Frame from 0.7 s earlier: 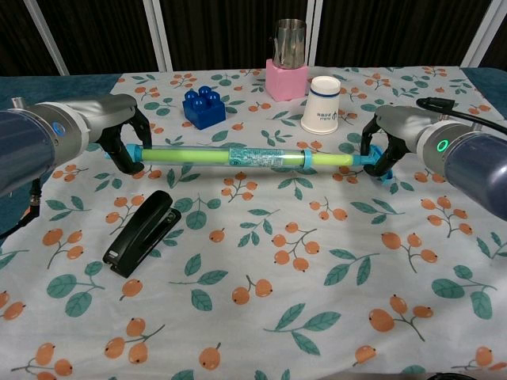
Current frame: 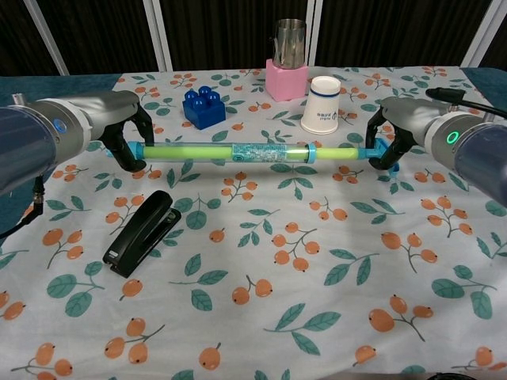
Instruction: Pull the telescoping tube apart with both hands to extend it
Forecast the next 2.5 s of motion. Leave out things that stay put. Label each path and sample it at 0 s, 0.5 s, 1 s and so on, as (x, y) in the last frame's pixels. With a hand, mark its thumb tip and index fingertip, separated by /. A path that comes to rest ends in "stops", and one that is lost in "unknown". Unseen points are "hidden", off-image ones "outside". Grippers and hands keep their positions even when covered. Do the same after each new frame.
green and blue telescoping tube: (253, 153) (252, 152) (257, 143) (266, 128) (274, 122) (278, 120)
left robot hand: (143, 165)/(151, 145) (139, 164)/(147, 145) (120, 158)/(128, 144) (81, 145)/(88, 131) (76, 141)/(83, 128) (76, 139)/(83, 127)
right robot hand: (372, 162)/(369, 147) (374, 161)/(372, 146) (400, 150)/(398, 135) (452, 135)/(450, 119) (474, 127)/(472, 111) (484, 125)/(482, 109)

